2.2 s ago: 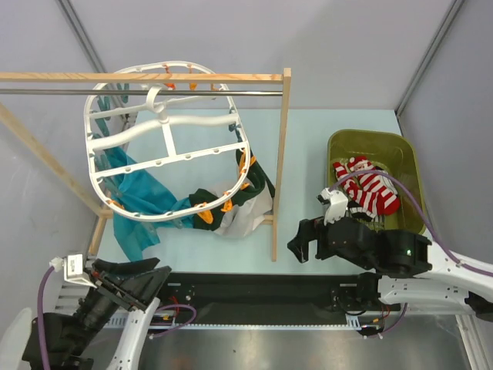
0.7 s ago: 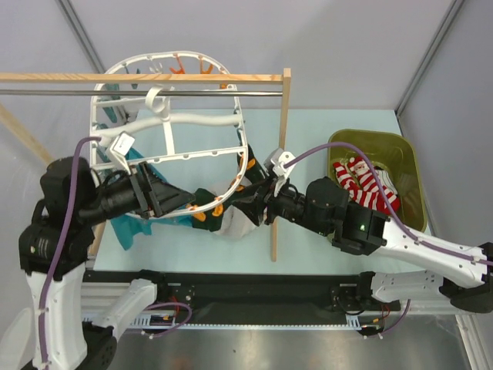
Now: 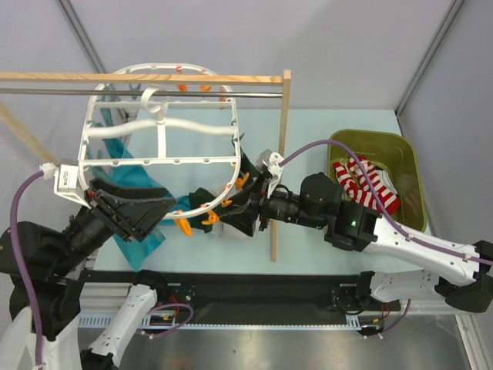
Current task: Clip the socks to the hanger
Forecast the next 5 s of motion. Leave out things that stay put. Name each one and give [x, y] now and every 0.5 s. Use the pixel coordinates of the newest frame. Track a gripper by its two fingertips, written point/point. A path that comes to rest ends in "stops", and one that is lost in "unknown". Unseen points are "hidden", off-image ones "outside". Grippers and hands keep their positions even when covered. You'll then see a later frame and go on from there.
white oval clip hanger: [159, 143] [164, 136] [162, 136] [163, 133] [163, 134] [163, 135] [163, 136] [163, 136] [163, 136] [167, 131] [177, 126]
orange clip: [183, 224] [191, 223] [179, 219] [182, 217] [186, 219] [186, 219] [190, 219] [188, 218] [189, 219] [205, 218] [212, 216]
robot's left gripper: [165, 189]/[173, 199] [186, 217]/[186, 229] [187, 225]/[191, 233] [187, 221]/[192, 229] [187, 219]/[191, 228] [188, 220]/[190, 231] [187, 223]/[187, 235] [189, 224]/[188, 238] [186, 227]/[188, 240] [196, 223]/[198, 229] [201, 217]/[201, 229]
robot's right gripper: [220, 217]/[228, 201] [218, 204]/[229, 192] [222, 204]/[240, 188] [218, 248]/[229, 221] [206, 234]/[216, 210] [204, 222]/[213, 200] [201, 225]/[207, 210] [210, 217]/[214, 209] [207, 224]/[211, 216] [203, 228]/[207, 222] [213, 221]/[216, 217]

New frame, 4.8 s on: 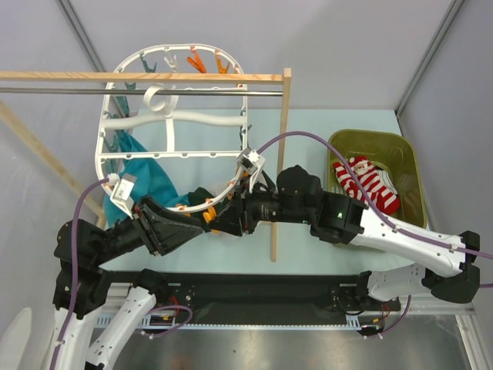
white oval clip hanger: [172, 129] [184, 123] [176, 128] [172, 125] [174, 121] [176, 117] [179, 114] [177, 117] [170, 121] stops
orange clip: [210, 217] [215, 215] [206, 215] [201, 213] [200, 209] [199, 205] [200, 205] [202, 206] [199, 206] [195, 203] [194, 202]
robot's left gripper: [199, 221]/[201, 228] [200, 213]/[201, 226] [190, 210]/[192, 221] [190, 208]/[191, 218] [192, 202]/[192, 213] [194, 198]/[193, 206] [194, 195]/[195, 202] [188, 204]/[194, 207] [193, 199]/[192, 205] [194, 193]/[192, 198] [193, 190]/[191, 194]
robot's right gripper: [208, 225]/[212, 220] [212, 221]/[215, 217] [203, 219]/[205, 216] [197, 217]/[199, 215] [196, 214]/[198, 212] [196, 210]/[198, 208] [196, 209]/[198, 207] [204, 211]/[206, 208] [195, 211]/[197, 209] [192, 208]/[194, 206] [190, 207]/[192, 205]

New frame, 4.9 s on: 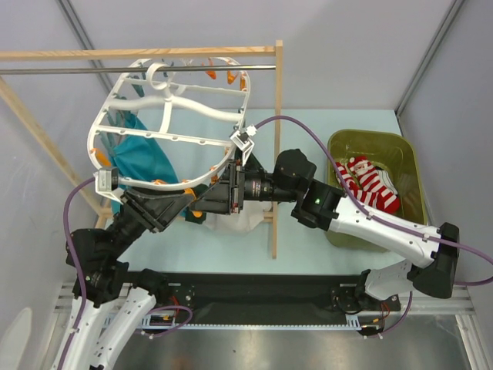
white oval clip hanger: [169, 119] [170, 119] [175, 121] [179, 124] [179, 126] [176, 127] [166, 122] [160, 118] [162, 116] [161, 114] [164, 113]
orange clip: [193, 202] [195, 202] [194, 201] [192, 200] [189, 201] [187, 202] [184, 196] [182, 193] [180, 191] stops
robot's left gripper: [193, 191]/[191, 195] [192, 190]/[191, 194] [193, 194]/[194, 195] [192, 193]/[192, 194] [190, 194]/[189, 196] [189, 195]/[188, 197] [169, 204]/[167, 205] [167, 202]/[168, 194] [168, 189]/[171, 182] [171, 186]/[174, 181] [174, 183]/[175, 181]
robot's right gripper: [190, 208]/[192, 206] [191, 207]/[192, 205] [207, 217]/[217, 209] [200, 223]/[204, 213] [192, 214]/[196, 205] [190, 209]/[190, 207] [195, 205]/[195, 204] [188, 201]/[189, 201] [190, 195]/[190, 195] [184, 199]/[185, 198] [186, 199]/[187, 198]

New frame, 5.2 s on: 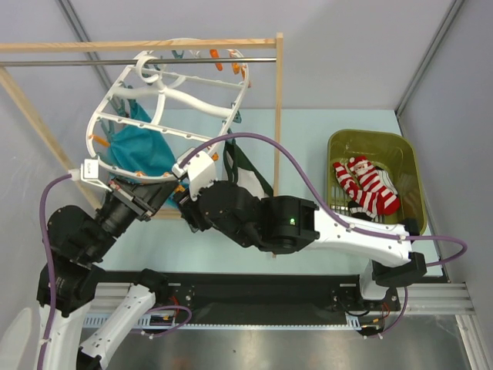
white oval clip hanger: [166, 111] [165, 110] [166, 108] [170, 104] [172, 99] stops
orange clip: [180, 190] [183, 193] [184, 194] [189, 194] [192, 192] stops
red and white striped sock: [355, 190] [355, 190] [355, 190] [355, 190] [355, 184] [359, 166] [366, 175] [357, 181] [358, 175] [362, 163] [354, 165]
robot's left gripper: [175, 182]/[175, 182] [175, 182]/[175, 182] [176, 183]/[176, 183] [183, 183]/[183, 183] stops
robot's right gripper: [179, 206]/[194, 193] [249, 201]/[265, 192] [362, 153]/[375, 159] [335, 165]/[347, 170] [347, 158]/[347, 158] [368, 136]/[368, 136] [377, 146]/[396, 157] [351, 159]/[366, 166] [343, 181]/[350, 186] [361, 155]/[365, 162] [360, 156]/[370, 165]

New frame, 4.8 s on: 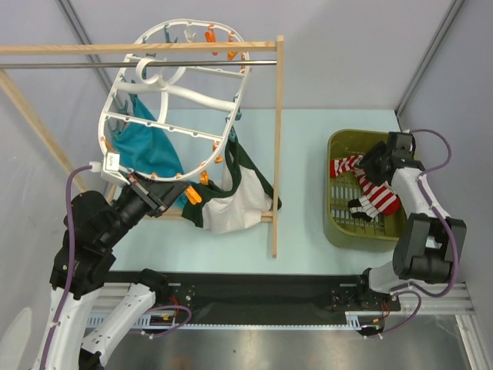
white oval clip hanger: [173, 101] [173, 102] [173, 101] [174, 101] [174, 101] [174, 101] [174, 101] [177, 102] [183, 103] [183, 106] [178, 107]
red and white striped sock: [354, 165] [354, 165] [349, 169] [347, 174] [346, 175] [348, 173] [336, 182] [272, 255] [225, 262] [210, 244] [210, 244]
robot's right gripper: [356, 166]/[365, 177] [363, 158]/[373, 170] [362, 164]/[362, 164] [347, 175]/[363, 182] [349, 165]/[361, 177] [354, 170]/[354, 170] [334, 169]/[334, 169] [264, 262]/[264, 262] [216, 258]/[216, 258] [214, 243]/[214, 243] [211, 240]/[211, 240]

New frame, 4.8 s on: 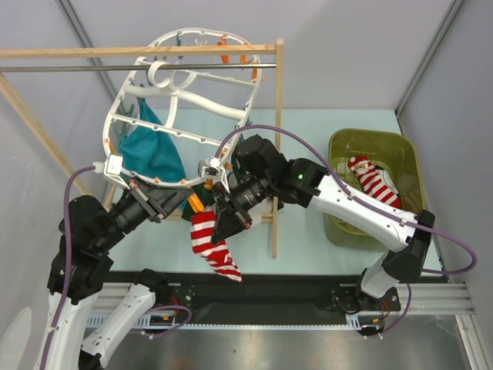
white oval clip hanger: [181, 106] [173, 107] [162, 109] [154, 110] [150, 113] [146, 116] [152, 120] [156, 124] [154, 127] stops
orange clip: [195, 202] [193, 198] [193, 197] [195, 190] [202, 185] [209, 180] [202, 193] [192, 209] stops
red and white striped sock: [212, 247] [207, 238] [204, 224] [201, 223] [211, 215] [220, 208] [211, 218] [198, 232] [197, 234] [200, 232] [203, 230]
robot's left gripper: [191, 190]/[191, 190] [189, 187]/[189, 187] [188, 187]/[188, 187] [186, 190]/[190, 188] [171, 199]/[178, 198] [148, 209]/[157, 208] [154, 206]/[163, 205] [154, 206]/[163, 206] [142, 210]/[151, 211] [142, 221]/[149, 222] [148, 224]/[154, 225]
robot's right gripper: [212, 241]/[212, 241] [209, 235]/[209, 235] [209, 223]/[209, 223] [204, 222]/[204, 222] [204, 218]/[205, 217] [216, 195]/[221, 189] [228, 202]/[245, 185] [214, 227]/[226, 208] [178, 251]/[187, 233] [174, 227]/[182, 213] [172, 221]/[179, 208]

